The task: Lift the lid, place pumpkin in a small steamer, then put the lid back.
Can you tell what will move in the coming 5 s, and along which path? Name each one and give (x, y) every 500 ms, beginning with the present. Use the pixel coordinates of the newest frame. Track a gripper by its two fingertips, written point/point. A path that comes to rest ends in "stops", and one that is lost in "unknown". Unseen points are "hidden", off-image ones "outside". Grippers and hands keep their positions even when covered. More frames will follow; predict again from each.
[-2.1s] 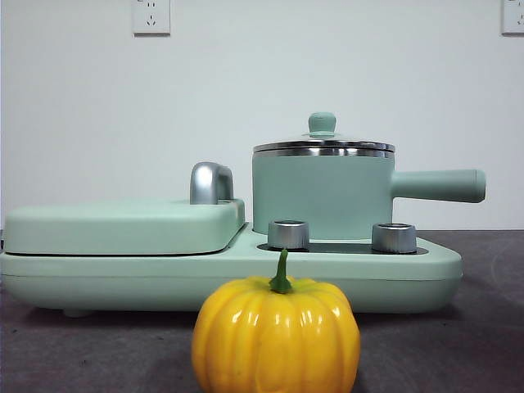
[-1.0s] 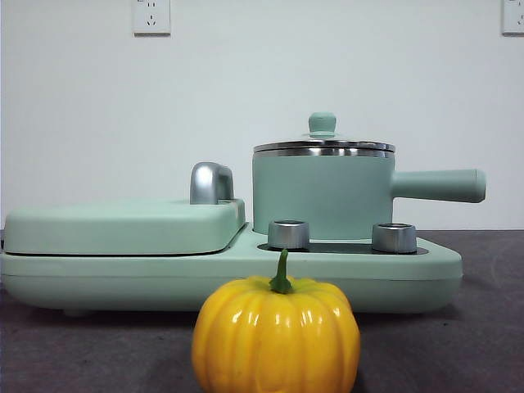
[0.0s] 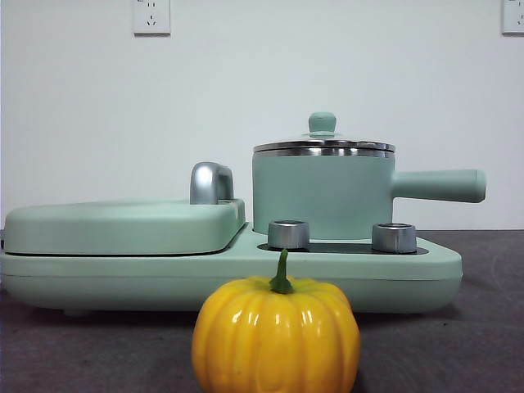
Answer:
glass lid with green knob: (323, 138) (323, 138) (323, 138) (323, 138) (323, 138) (323, 138) (323, 138) (323, 138) (314, 119) (277, 78) (199, 50)
left gripper: outside outside (185, 16)/(232, 0) (254, 51)/(306, 13) (287, 95)/(341, 70) (294, 125)/(347, 108) (301, 134)/(347, 124) (310, 133)/(340, 131) (305, 110)/(329, 107) (268, 64)/(294, 59) (193, 34)/(219, 28)

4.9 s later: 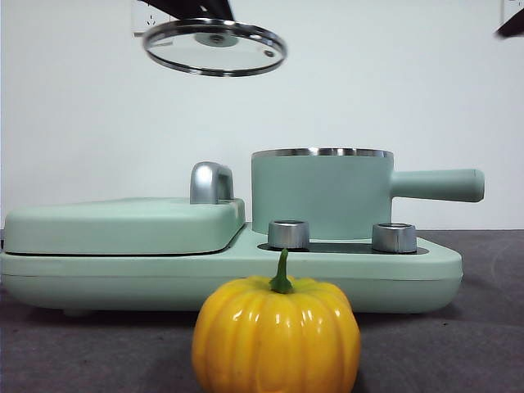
glass lid with green knob: (215, 46) (162, 60) (140, 63) (133, 65) stops
small yellow pumpkin: (276, 337) (276, 337) (276, 337) (276, 337) (273, 339) (273, 338) (266, 204) (283, 120) (304, 114) (314, 163) hidden
left gripper: (208, 29)/(234, 24) (155, 44)/(181, 40) (134, 48)/(160, 44) (126, 49)/(152, 46) stops
right gripper: (442, 0)/(496, 34) (289, 91)/(379, 161) (227, 215)/(344, 239) (201, 309)/(333, 305) (192, 379)/(334, 348) (201, 387)/(330, 347) (206, 224)/(325, 205) (238, 129)/(329, 128) (270, 120)/(338, 124) (283, 173)/(346, 172) (285, 197)/(344, 193)

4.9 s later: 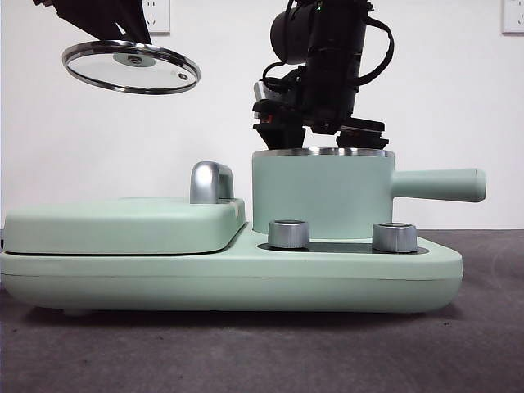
glass lid with green knob: (132, 66) (132, 66) (132, 66) (132, 66) (132, 66) (132, 66) (132, 66) (150, 62) (198, 54) (258, 59) (309, 100)
left gripper: (125, 50)/(151, 47) (125, 50)/(151, 47) (125, 50)/(151, 47) (125, 50)/(151, 47) (125, 50)/(151, 47) (125, 50)/(151, 47) (125, 50)/(151, 47) (142, 46)/(168, 42) (187, 36)/(214, 31) (245, 43)/(274, 38) (299, 87)/(325, 82)
right gripper: (285, 196)/(344, 193) (286, 198)/(345, 195) (286, 199)/(345, 196) (289, 201)/(347, 197) (281, 204)/(337, 203) (271, 197)/(340, 202) (314, 95)/(381, 105) (342, 2)/(413, 24) outside outside outside

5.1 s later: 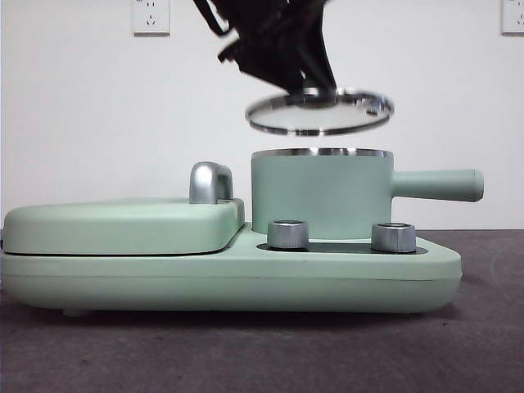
glass lid with green knob: (319, 109) (323, 125) (323, 137) stops
left gripper: (309, 96)/(336, 91) (314, 113)/(339, 109) (314, 132)/(337, 128) (314, 133)/(337, 130) (301, 107)/(354, 91) (258, 28)/(318, 0) outside outside outside outside outside

